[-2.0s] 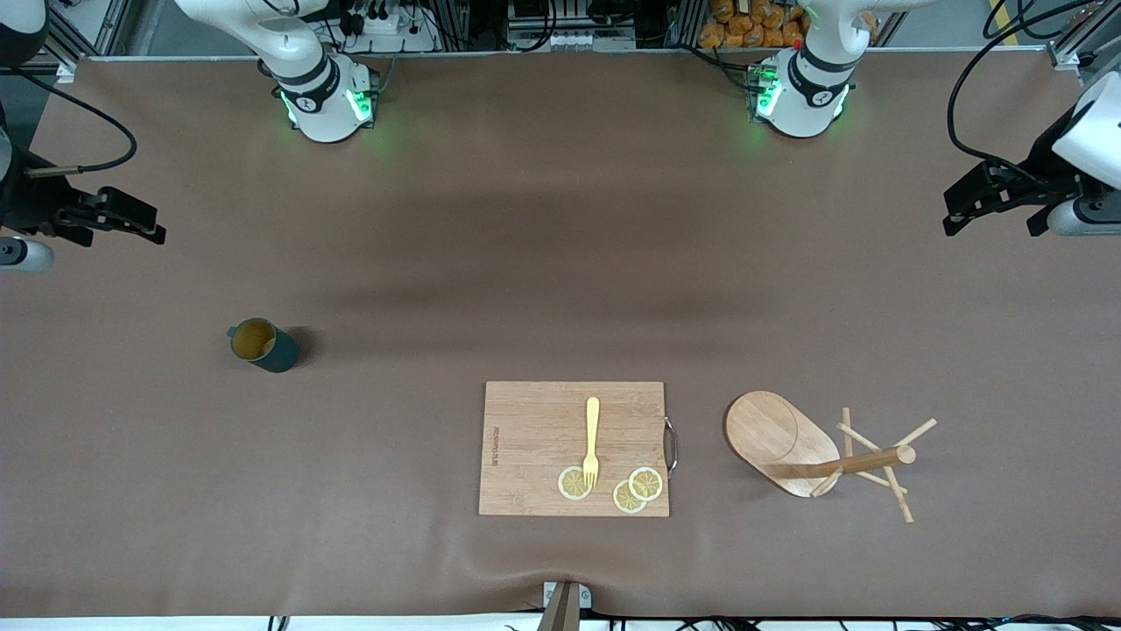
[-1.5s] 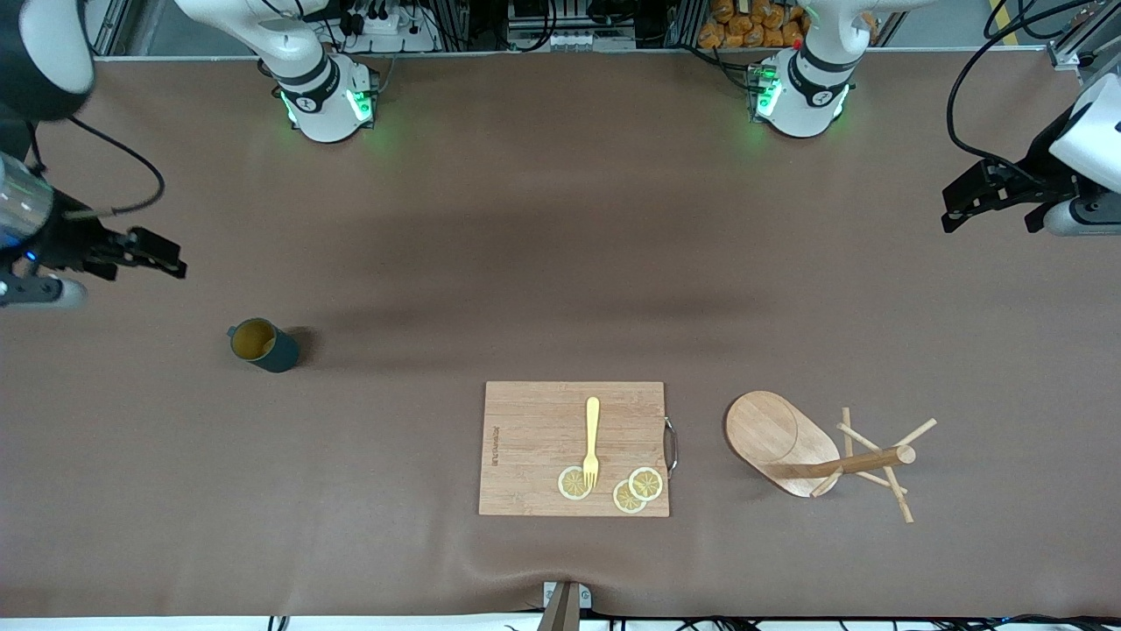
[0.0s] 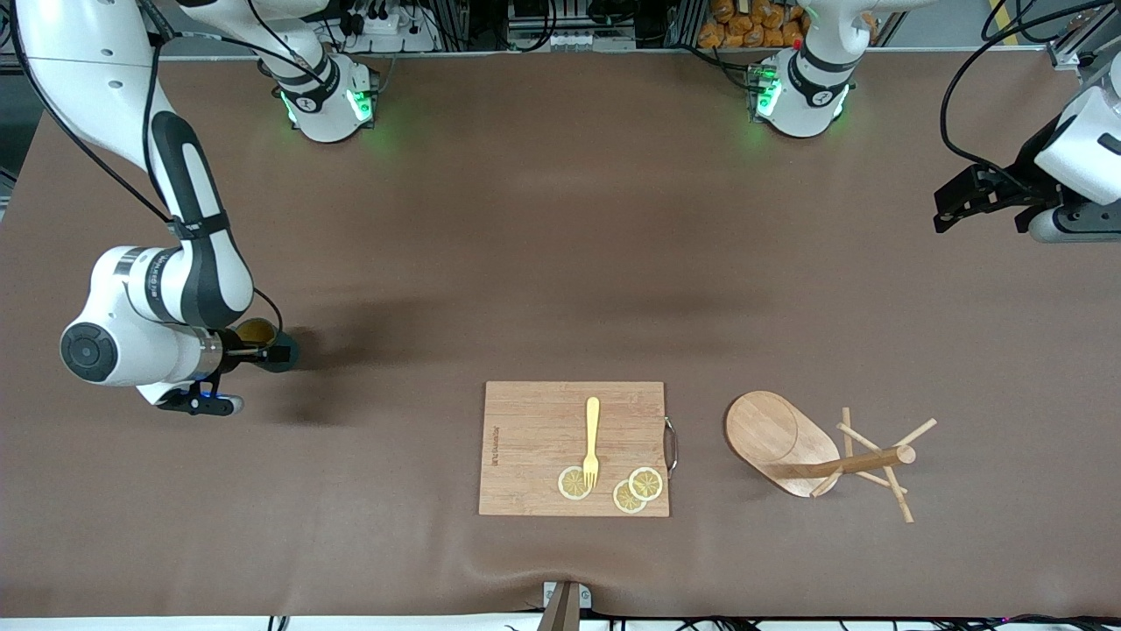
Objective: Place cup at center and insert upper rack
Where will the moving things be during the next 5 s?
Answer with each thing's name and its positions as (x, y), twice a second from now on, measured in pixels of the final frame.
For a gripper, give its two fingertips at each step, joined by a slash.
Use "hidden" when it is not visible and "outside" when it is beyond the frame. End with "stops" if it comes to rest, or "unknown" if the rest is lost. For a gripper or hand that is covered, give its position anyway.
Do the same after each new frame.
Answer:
dark teal mug: (264, 345) (264, 345) (264, 347) (266, 352) (312, 334) (413, 291) (509, 241) (546, 230) hidden hidden hidden
robot's left gripper: (939, 227)/(1014, 227) (936, 230)/(1011, 230) (931, 233)/(1005, 233) (927, 234)/(1001, 234) (923, 234)/(997, 234) (919, 233)/(993, 234) (917, 233)/(991, 234) (913, 232)/(986, 234) (914, 233)/(988, 235) (913, 234)/(987, 235) (902, 232)/(975, 235)
robot's right gripper: (238, 347)/(284, 351) (247, 342)/(290, 347) (265, 346)/(279, 348) (272, 350)/(274, 350) (308, 336)/(310, 336) (432, 286)/(434, 286) (523, 229)/(525, 229) (562, 220)/(564, 221) (569, 237)/(571, 238) (576, 239)/(578, 240) (569, 235)/(591, 245)

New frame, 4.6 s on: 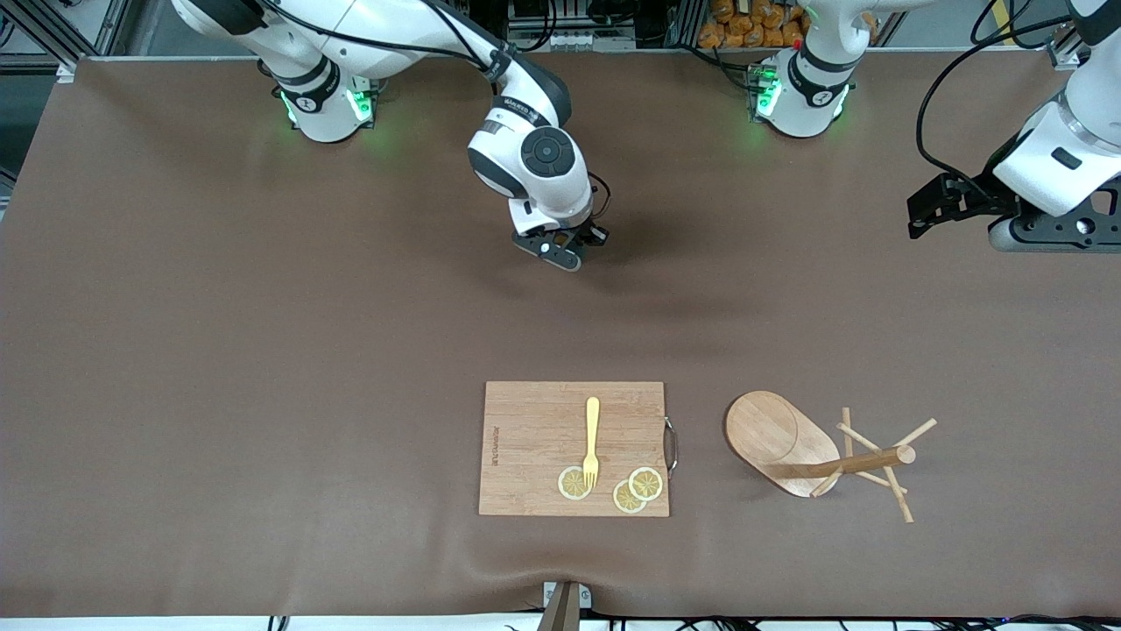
robot's left gripper: (913, 234)/(986, 235) (899, 231)/(973, 235) (863, 229)/(936, 226) (793, 215)/(861, 203) (702, 197)/(763, 174) (596, 195)/(647, 164) (527, 211)/(568, 178) (494, 210)/(529, 180) (492, 222)/(522, 192) (497, 221)/(525, 190) (507, 225)/(533, 195)
robot's right gripper: (577, 239)/(580, 241) (567, 235)/(596, 248) (536, 252)/(580, 269) (426, 276)/(479, 286) (279, 288)/(339, 289) (145, 256)/(210, 250) (79, 232)/(146, 229) (52, 220)/(121, 221) (71, 224)/(142, 227) (64, 226)/(137, 230) (62, 232)/(136, 237)

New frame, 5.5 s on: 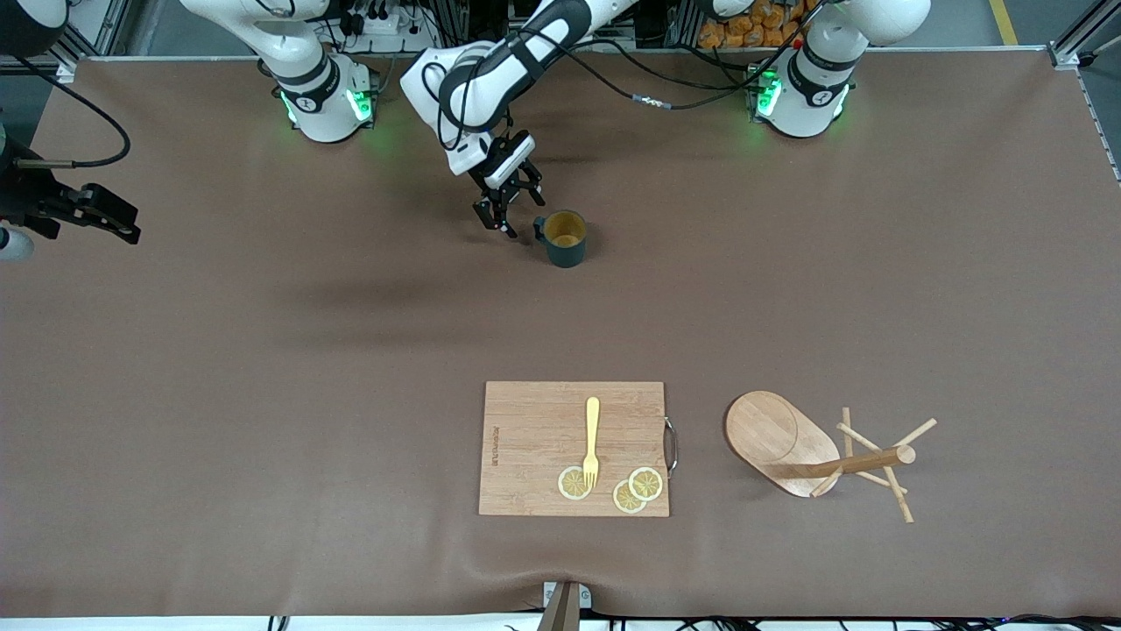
dark teal mug: (562, 238) (562, 238) (562, 238) (562, 238) (562, 238) (561, 239) (556, 241) (554, 240) (571, 247) (601, 267) (668, 311)
robot's left gripper: (513, 233)/(539, 203) (520, 233)/(545, 203) (533, 238)/(552, 208) (537, 238)/(553, 210) (541, 236)/(552, 214) (544, 229)/(548, 222) (531, 230)/(535, 222) (525, 227)/(529, 218) (537, 230)/(541, 219) (563, 243)/(567, 232) (620, 287)/(624, 274)

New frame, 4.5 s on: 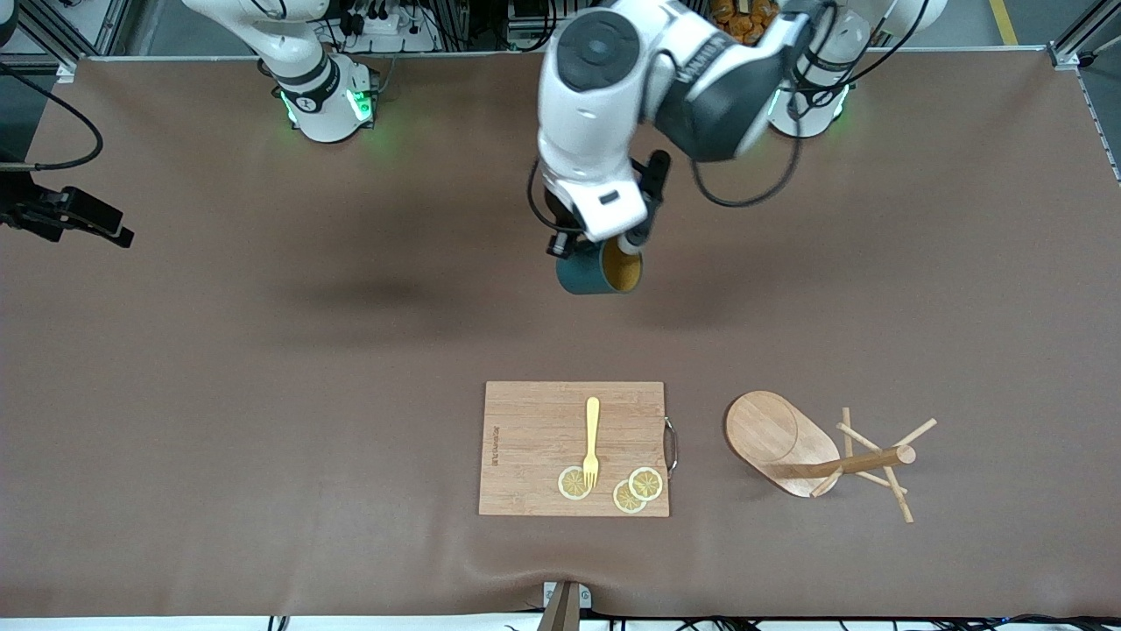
dark teal mug: (599, 266) (667, 310) (739, 346) (789, 374) (807, 398) (825, 418) (830, 427) (836, 431) stops
robot's left gripper: (562, 243)/(566, 231) (618, 285)/(622, 273) (730, 328)/(732, 314) (792, 358)/(792, 344) (811, 384)/(811, 369) (830, 399)/(829, 385) (836, 409)/(834, 395) (842, 413)/(841, 399) (849, 416)/(847, 402) stops
robot's right gripper: (63, 235)/(128, 241) (69, 236)/(134, 240) (72, 236)/(138, 239) (73, 235)/(138, 239) (77, 234)/(142, 238) (80, 234)/(145, 237) (86, 234)/(152, 236) stops

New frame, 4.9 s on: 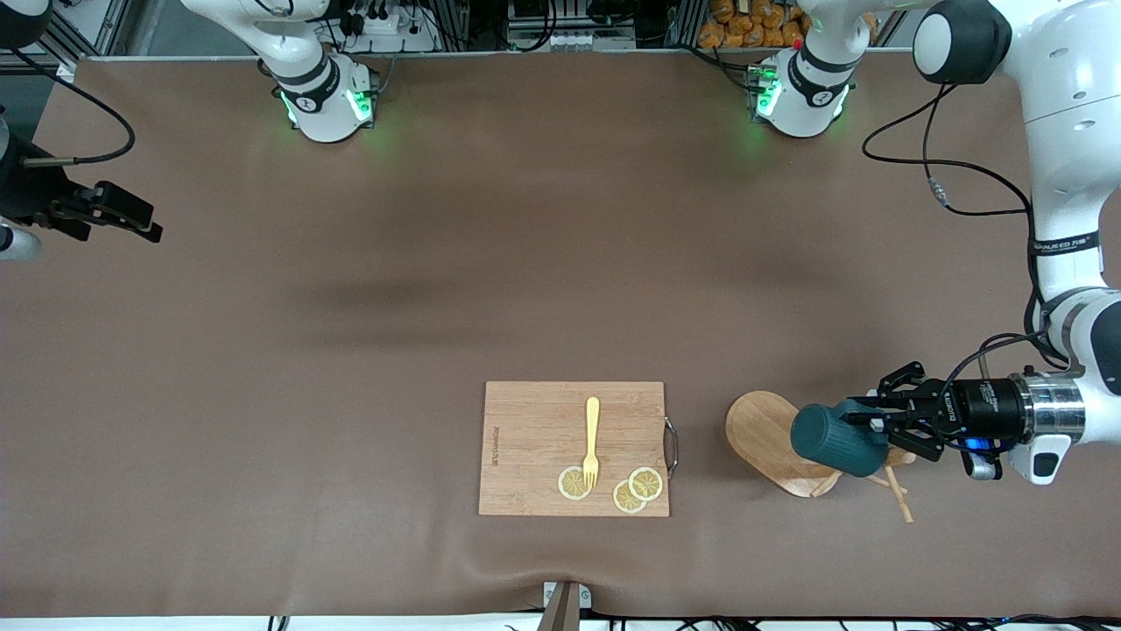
robot's left gripper: (848, 419)/(846, 406) (850, 421)/(847, 408) (854, 423)/(851, 410) (861, 442)/(851, 401) (877, 447)/(861, 382) (885, 404)/(877, 340) (834, 361)/(847, 306) (803, 335)/(834, 289) (793, 302)/(850, 272) (839, 275)/(909, 259) (910, 238)/(983, 226)

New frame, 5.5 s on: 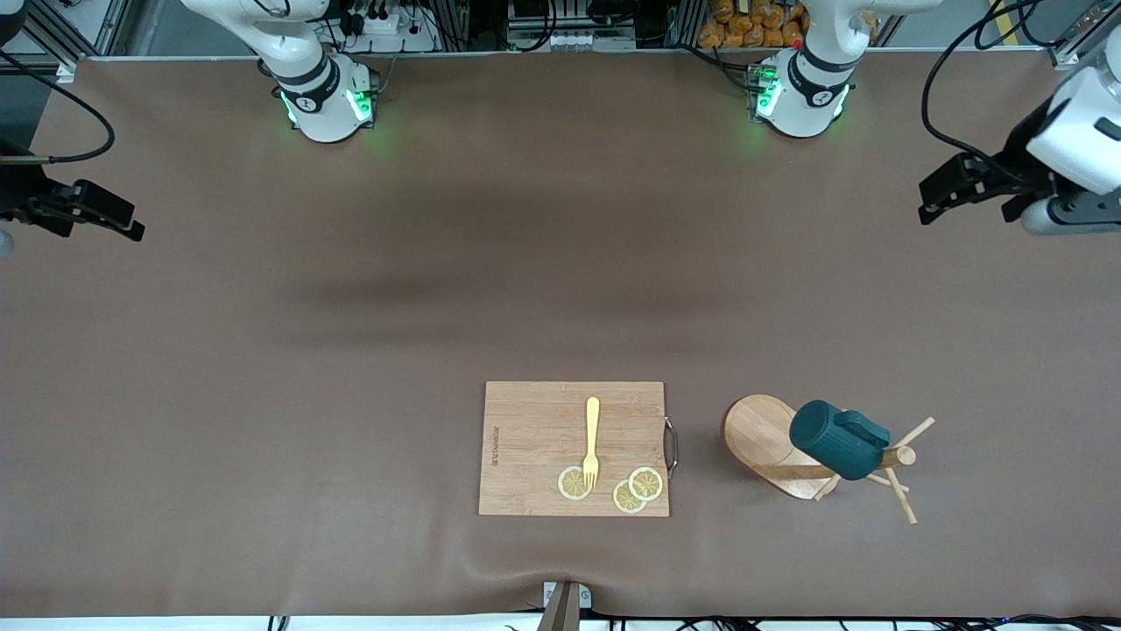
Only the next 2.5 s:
robot's left gripper: (923, 218)/(1000, 216) (932, 211)/(1010, 213) (937, 210)/(1015, 211) (958, 212)/(1037, 211) (953, 211)/(1031, 209) (954, 205)/(1032, 203)
robot's right gripper: (73, 230)/(139, 234) (69, 218)/(136, 221) (78, 227)/(144, 230) (100, 240)/(163, 243) stops

